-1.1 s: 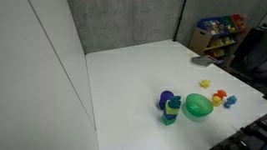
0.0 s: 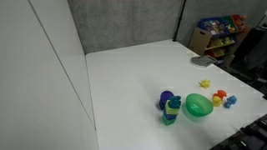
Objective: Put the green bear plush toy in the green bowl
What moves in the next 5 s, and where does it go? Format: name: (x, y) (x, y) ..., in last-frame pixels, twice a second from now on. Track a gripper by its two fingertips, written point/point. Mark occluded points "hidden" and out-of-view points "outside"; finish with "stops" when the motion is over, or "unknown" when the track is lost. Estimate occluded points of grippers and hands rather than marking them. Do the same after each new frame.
dark green toy animal: (175, 102) (175, 102) (175, 102) (175, 102) (175, 102) (174, 102) (176, 92) (187, 91) (201, 94) (208, 99) (204, 104)
gripper: (263, 74)/(257, 86) (228, 75)/(221, 86) (201, 81)/(195, 92) (184, 86)/(179, 98) (179, 93)/(174, 104) (175, 97)/(173, 103) (174, 90)/(172, 93) (191, 81)/(189, 82) (206, 88)/(205, 89) (208, 97)/(206, 99) (203, 102)/(202, 103)

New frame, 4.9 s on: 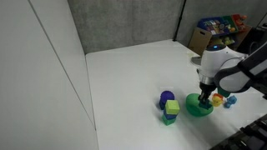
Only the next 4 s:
dark green toy animal: (205, 104) (199, 102) (195, 99) (191, 95) (188, 93) stops
green plastic bowl: (199, 105) (199, 105) (197, 101) (194, 96) (192, 93) stops
gripper: (205, 102)/(204, 103) (199, 100)/(198, 101) (192, 94)/(191, 95) (188, 88)/(186, 89) (198, 84)/(190, 89) (206, 72)/(195, 78) (211, 63)/(199, 67) (224, 48)/(211, 52) (244, 41)/(230, 46)

